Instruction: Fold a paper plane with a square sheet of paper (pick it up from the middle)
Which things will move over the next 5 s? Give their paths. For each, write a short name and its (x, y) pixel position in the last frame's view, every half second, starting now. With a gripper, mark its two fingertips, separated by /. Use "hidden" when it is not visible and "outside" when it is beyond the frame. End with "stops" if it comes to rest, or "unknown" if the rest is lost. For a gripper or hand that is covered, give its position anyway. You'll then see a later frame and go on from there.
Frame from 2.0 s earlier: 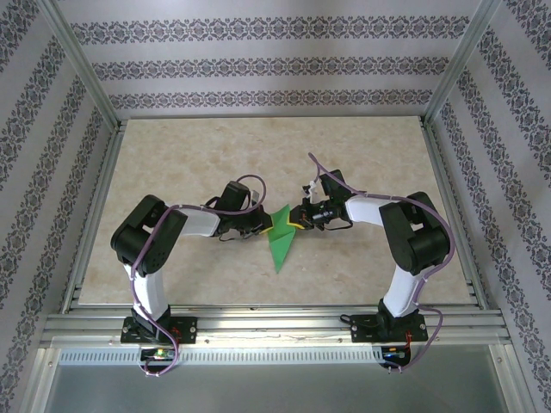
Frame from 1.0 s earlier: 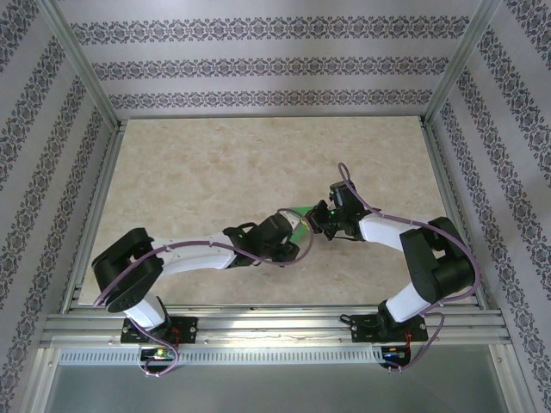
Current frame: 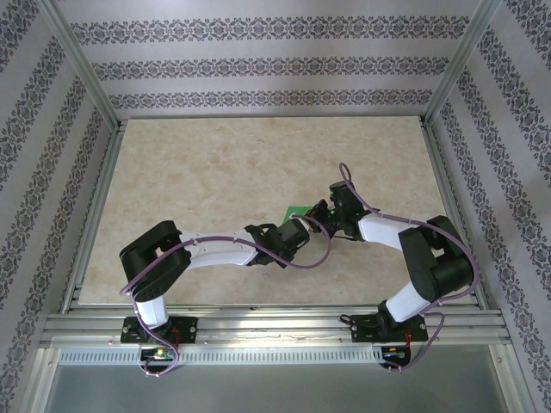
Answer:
robot's left gripper: (281, 243)/(287, 248) (283, 244)/(284, 245) (283, 247)/(283, 247) (281, 249)/(282, 249) (292, 247)/(293, 247) (295, 249)/(296, 249) (294, 250)/(294, 250) (291, 248)/(292, 248) (287, 246)/(288, 246) stops
robot's right gripper: (303, 221)/(303, 221) (303, 221)/(303, 221) (306, 213)/(311, 219) (316, 214)/(322, 218) (307, 220)/(312, 224) (304, 224)/(306, 225) (299, 224)/(300, 225) (297, 224)/(298, 225) (291, 228)/(292, 228) (286, 224)/(287, 225) (284, 225)/(285, 226)

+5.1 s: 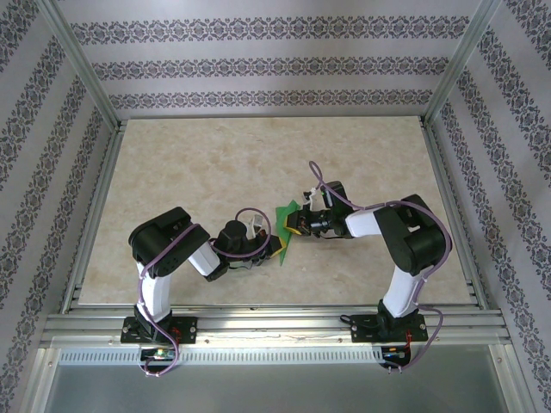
robot's left gripper: (284, 244)/(284, 244) (284, 244)/(284, 244) (283, 245)/(284, 243) (280, 247)/(285, 243) (280, 250)/(283, 249) (279, 251)/(282, 250) (278, 254)/(279, 254) (275, 259)/(277, 258) (269, 263)/(275, 260) (288, 241)/(289, 241) (286, 248)/(286, 248)

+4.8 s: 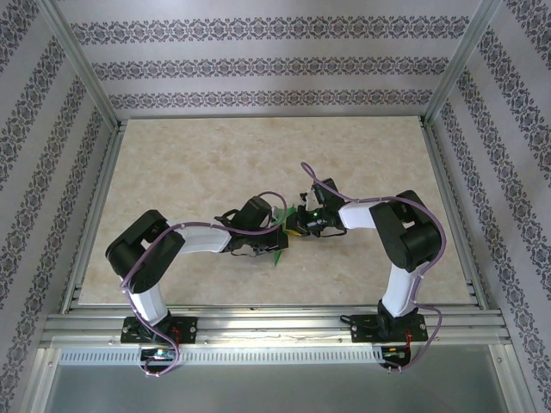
robot's left gripper: (287, 245)/(288, 245) (284, 251)/(285, 251) (283, 253)/(285, 252) (284, 250)/(285, 249) (281, 258)/(281, 258) (281, 262)/(281, 261) (281, 266)/(281, 266) (288, 251)/(289, 251) (285, 243)/(285, 243) (286, 248)/(286, 248) (283, 252)/(284, 252)

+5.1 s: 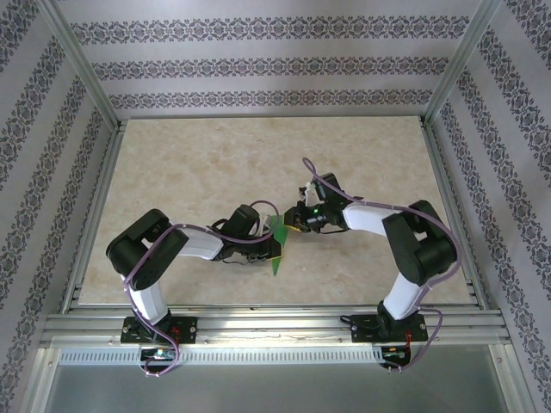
robot's left gripper: (282, 254)/(282, 254) (278, 261)/(279, 261) (278, 262)/(278, 262) (277, 262)/(278, 262) (276, 264)/(276, 264) (276, 264)/(276, 264) (277, 257)/(279, 257) (276, 268)/(277, 268) (270, 284)/(271, 284) (281, 244)/(282, 244) (280, 250)/(280, 250)
robot's right gripper: (283, 223)/(286, 225) (281, 235)/(282, 235) (282, 234)/(282, 235) (290, 222)/(291, 223) (294, 210)/(296, 211) (282, 235)/(282, 235) stops

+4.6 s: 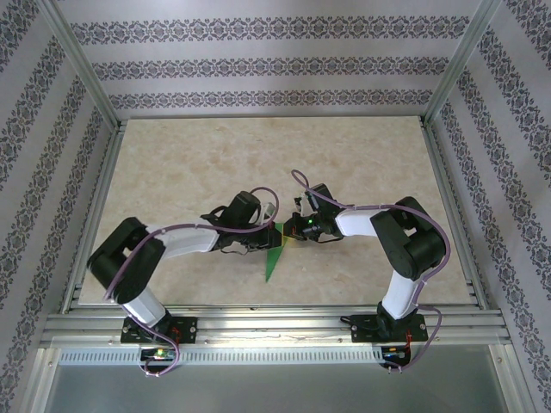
robot's left gripper: (282, 243)/(283, 243) (278, 253)/(278, 253) (278, 254)/(279, 254) (278, 254)/(278, 254) (277, 255)/(277, 255) (277, 255)/(278, 255) (278, 258)/(279, 258) (273, 274)/(273, 274) (262, 258)/(264, 258) (252, 255)/(258, 254) (263, 255)/(267, 254)
robot's right gripper: (284, 233)/(284, 233) (283, 233)/(284, 233) (282, 230)/(283, 230) (290, 226)/(291, 227) (291, 212)/(293, 213) (281, 236)/(281, 236) (281, 235)/(282, 235) (282, 235)/(282, 235) (281, 235)/(282, 235) (287, 222)/(291, 223) (294, 226)/(298, 228)

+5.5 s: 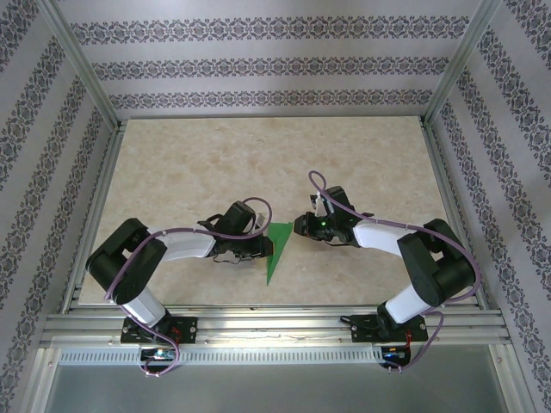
robot's right gripper: (294, 228)/(298, 230) (294, 228)/(298, 230) (294, 229)/(298, 231) (294, 230)/(298, 232) (294, 232)/(298, 234) (293, 232)/(298, 234) (283, 220)/(292, 225) (281, 234)/(285, 236) (281, 228)/(290, 232) (283, 238)/(286, 239) (282, 238)/(283, 239)

